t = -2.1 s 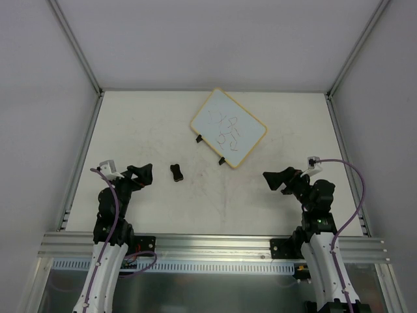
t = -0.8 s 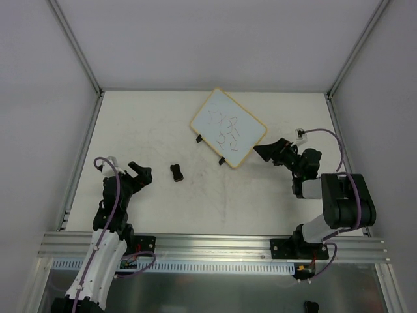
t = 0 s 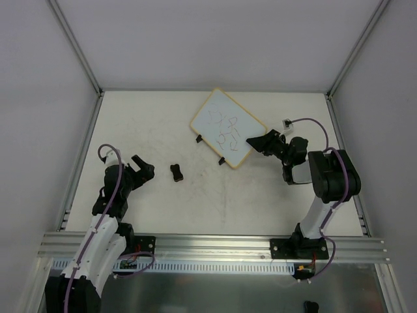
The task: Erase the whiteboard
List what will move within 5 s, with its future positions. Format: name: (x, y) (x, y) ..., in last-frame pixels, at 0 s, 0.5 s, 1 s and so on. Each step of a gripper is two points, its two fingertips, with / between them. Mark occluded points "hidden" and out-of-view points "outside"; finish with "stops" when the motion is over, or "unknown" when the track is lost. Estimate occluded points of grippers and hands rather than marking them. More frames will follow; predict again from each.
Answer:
black eraser: (177, 173) (177, 173) (177, 173) (177, 173) (176, 173) (176, 172) (179, 156) (190, 119) (202, 107) (205, 104) (208, 104)
left gripper: (154, 175)/(149, 165) (170, 166)/(169, 155) (177, 173)/(185, 169) (172, 174)/(189, 170) (168, 174)/(186, 171) (169, 173)/(181, 170) (174, 157)/(183, 153) (187, 123)/(191, 115) (199, 112)/(202, 103) (202, 109)/(206, 100) (205, 109)/(209, 100)
right gripper: (246, 140)/(257, 151) (246, 142)/(249, 145) stops

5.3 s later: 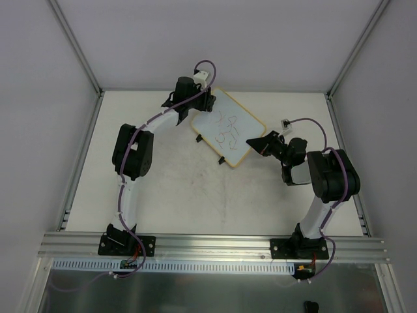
black eraser: (210, 104) (226, 116) (234, 130) (225, 124) (208, 116) (209, 117) (219, 120) (241, 132) (245, 135) (223, 122) (204, 113)
left gripper: (207, 109)/(211, 100) (222, 121)/(228, 113) (230, 134)/(236, 126) (222, 128)/(227, 120) (205, 121)/(209, 112) (206, 121)/(210, 113) (216, 125)/(220, 116) (238, 136)/(242, 128) (241, 139)/(246, 131) (219, 126)/(223, 117) (201, 118)/(204, 109)

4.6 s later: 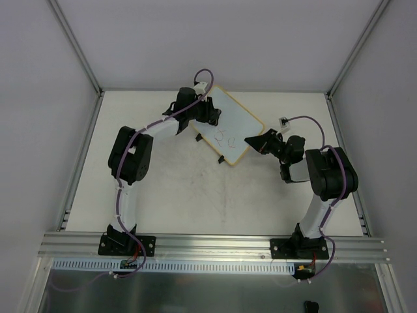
black eraser: (215, 117) (202, 113) (199, 114) (204, 115) (211, 116) (207, 106) (208, 105) (209, 107) (221, 112) (234, 125) (223, 131)
left gripper: (212, 121)/(215, 113) (199, 118)/(202, 109) (197, 118)/(200, 110) (201, 120)/(204, 111) (208, 121)/(212, 112) (205, 110)/(208, 102) (206, 109)/(209, 101) (206, 112)/(210, 103) (218, 117)/(222, 108) (231, 129)/(235, 121) (220, 135)/(224, 127)

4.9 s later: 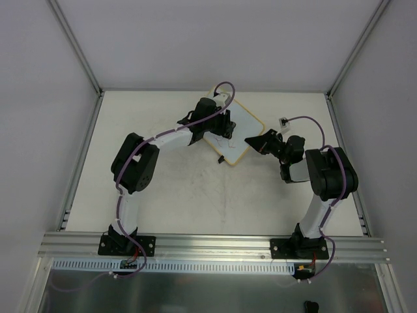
black eraser: (229, 130) (211, 133) (211, 131) (217, 131) (229, 135) (238, 144) (226, 141) (208, 136) (211, 137) (219, 138) (241, 150)
left gripper: (226, 134)/(230, 126) (208, 137)/(212, 129) (208, 136)/(211, 127) (215, 135)/(218, 127) (226, 139)/(230, 131) (235, 149)/(239, 140) (223, 145)/(227, 137) (206, 140)/(208, 132) (209, 142)/(211, 133) (217, 142)/(219, 134) (239, 155)/(241, 146)

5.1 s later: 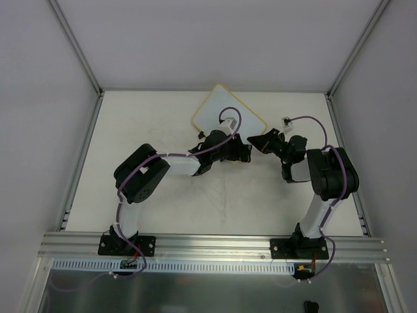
black eraser: (246, 153) (238, 154) (225, 148) (226, 138) (235, 133) (234, 123) (232, 127) (231, 137) (231, 146) (230, 146) (226, 117)
left gripper: (244, 158)/(246, 149) (235, 159)/(238, 150) (222, 151)/(225, 143) (224, 141)/(226, 133) (232, 137)/(235, 128) (231, 128)/(234, 119) (229, 132)/(232, 123) (228, 141)/(231, 133) (229, 150)/(232, 142) (227, 151)/(230, 141) (224, 122)/(226, 113)

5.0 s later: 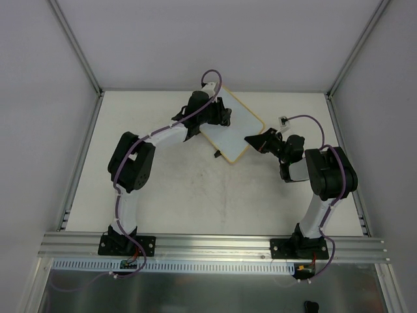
black eraser: (226, 117) (233, 128) (233, 140) (227, 148) (221, 141) (223, 123) (211, 138) (218, 133) (220, 133) (217, 139) (225, 123)
left gripper: (223, 122)/(226, 113) (231, 132)/(234, 124) (230, 145)/(233, 136) (224, 152)/(227, 144) (219, 144)/(221, 136) (221, 127)/(221, 119) (211, 142)/(210, 134) (218, 138)/(216, 129) (221, 138)/(218, 129) (218, 143)/(216, 135) (225, 127)/(223, 119)

